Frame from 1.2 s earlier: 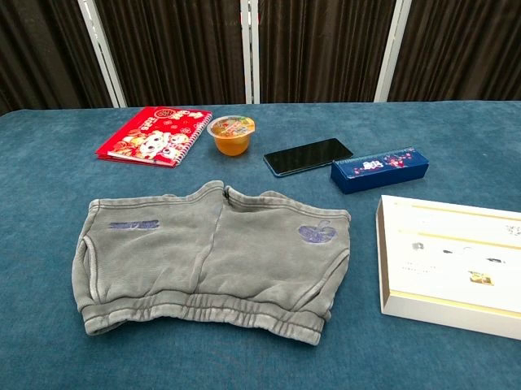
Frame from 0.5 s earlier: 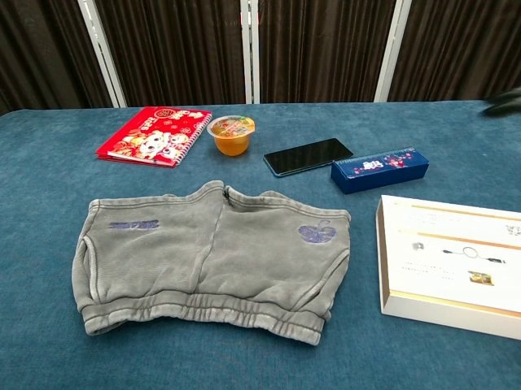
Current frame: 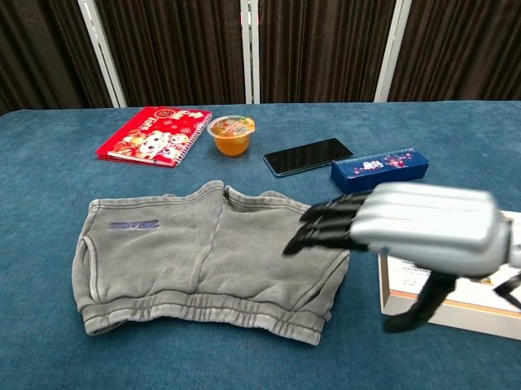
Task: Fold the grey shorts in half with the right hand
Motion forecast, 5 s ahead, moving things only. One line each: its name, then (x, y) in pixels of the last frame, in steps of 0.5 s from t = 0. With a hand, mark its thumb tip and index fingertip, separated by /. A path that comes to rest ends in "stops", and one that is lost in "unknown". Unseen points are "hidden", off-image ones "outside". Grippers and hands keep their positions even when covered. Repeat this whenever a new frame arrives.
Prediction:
grey shorts: (210, 258) (210, 258) (207, 257) (204, 256) (221, 259) (248, 268) (219, 270) (202, 270) (187, 271) stops
silver five-fingered robot hand: (388, 326)/(286, 252) (335, 327)/(249, 284) (319, 301)/(253, 272) (308, 278)/(264, 264) (334, 262)/(306, 255) (357, 258)/(331, 256) (234, 252)/(207, 256) (166, 253)/(138, 260) (114, 257)/(84, 265) (124, 251)/(50, 249) (225, 194)/(104, 157)

